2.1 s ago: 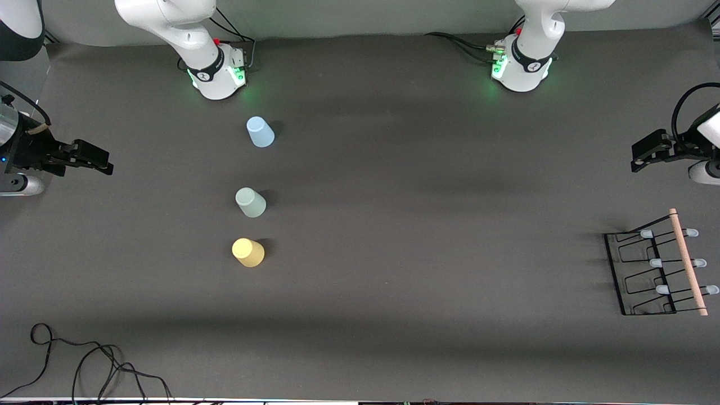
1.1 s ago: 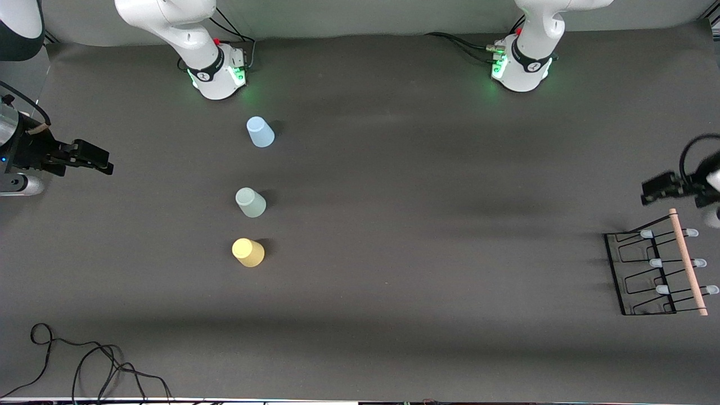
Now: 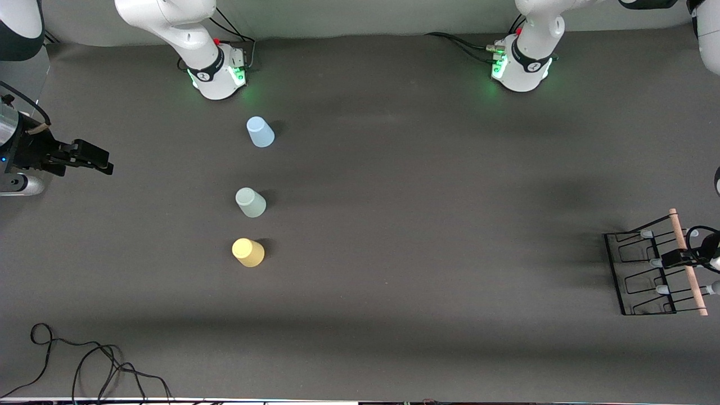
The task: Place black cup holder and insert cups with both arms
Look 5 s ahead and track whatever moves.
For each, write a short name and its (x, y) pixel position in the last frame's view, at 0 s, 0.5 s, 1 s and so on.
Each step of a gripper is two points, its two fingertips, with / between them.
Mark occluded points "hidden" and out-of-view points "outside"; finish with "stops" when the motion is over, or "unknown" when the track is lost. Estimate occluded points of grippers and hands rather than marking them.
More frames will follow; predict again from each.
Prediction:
black wire cup holder with wooden handle: (658, 268) (655, 268) (642, 275) (596, 250) (484, 220) (435, 203) (386, 186) (368, 189) stops
robot's left gripper: (666, 265)/(703, 263) (679, 267)/(687, 267) (667, 274)/(674, 274) (620, 250)/(628, 251) (495, 220)/(502, 220) (417, 189)/(423, 189) (375, 172)/(380, 172) (365, 182)/(371, 182) (361, 187)/(366, 186) (360, 186)/(366, 186) (354, 186)/(370, 186)

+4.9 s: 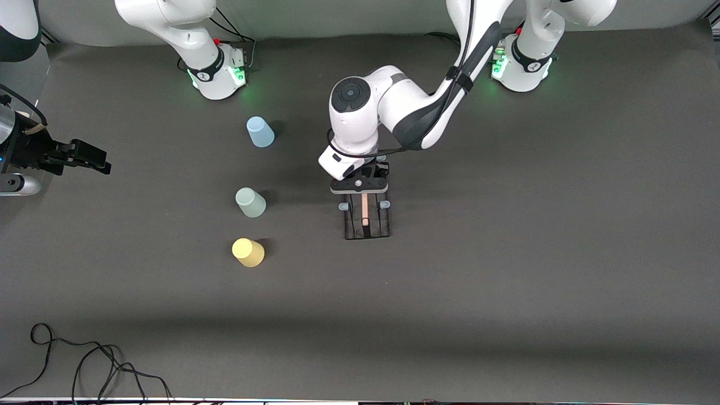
pale green cup: (250, 202) (250, 202) (250, 202) (250, 202) (250, 202) (250, 202) (250, 202) (254, 193) (260, 182) (291, 166) (324, 156)
robot's left gripper: (358, 186)/(367, 185) (347, 190)/(382, 188) (438, 199)/(479, 198) (540, 183)/(586, 184) (587, 175)/(633, 176) (615, 174)/(664, 178) (616, 172)/(665, 176) (618, 177)/(663, 180) (629, 176)/(675, 178) stops
robot's right gripper: (64, 171)/(108, 170) (64, 170)/(108, 170) (74, 170)/(117, 169) (137, 181)/(176, 182) (185, 184)/(216, 186) (212, 192)/(240, 194) (228, 199)/(255, 202) (241, 201)/(260, 203) (240, 182)/(260, 186) (286, 156)/(308, 162) (318, 144)/(339, 151)

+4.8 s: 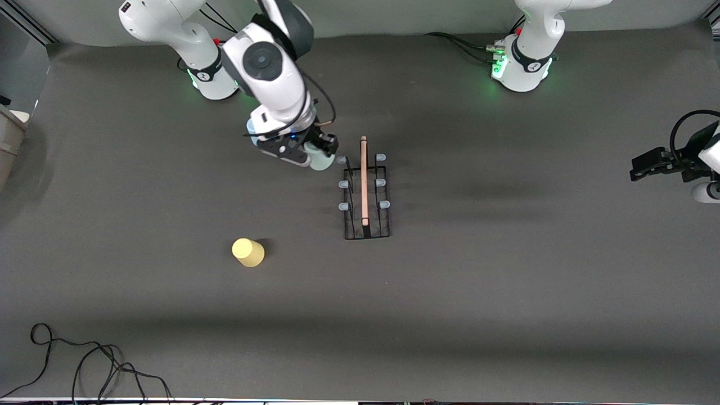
pale green cup: (318, 155) (333, 158) (344, 162) stops
yellow cup: (249, 252) (249, 252) (249, 252) (249, 252) (249, 252) (249, 252) (249, 252) (249, 252) (249, 252) (251, 242) (277, 223)
robot's left gripper: (634, 177)/(682, 177) (610, 180)/(657, 183) stops
robot's right gripper: (306, 147)/(327, 155) (327, 148)/(348, 156) (332, 153)/(354, 161) (329, 154)/(357, 165) (279, 185)/(310, 193) (224, 223)/(256, 228) (225, 246)/(255, 251) (229, 254)/(259, 258) (234, 253)/(258, 256) (237, 243)/(259, 245) (255, 221)/(278, 225)

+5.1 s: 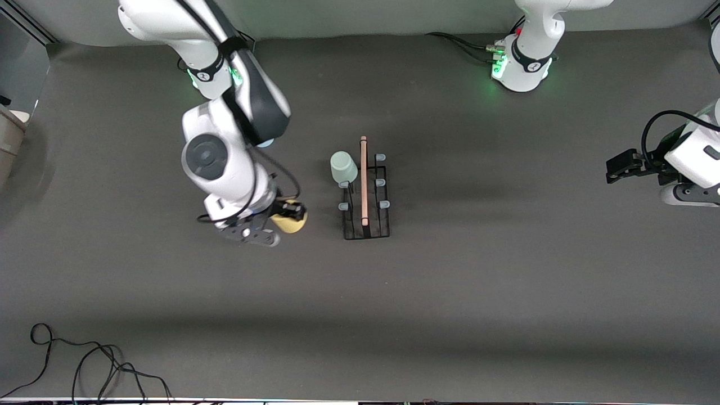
yellow cup: (288, 217) (324, 205) (336, 207) (343, 210) stops
robot's right gripper: (272, 213)/(296, 218) (314, 194)/(338, 201) (322, 202)/(345, 209) (329, 205)/(351, 212) (319, 202)/(349, 212) (221, 176)/(259, 182) (116, 163)/(156, 164) (87, 179)/(129, 180) (93, 182)/(134, 183) (96, 182)/(137, 182) (90, 181)/(130, 180)

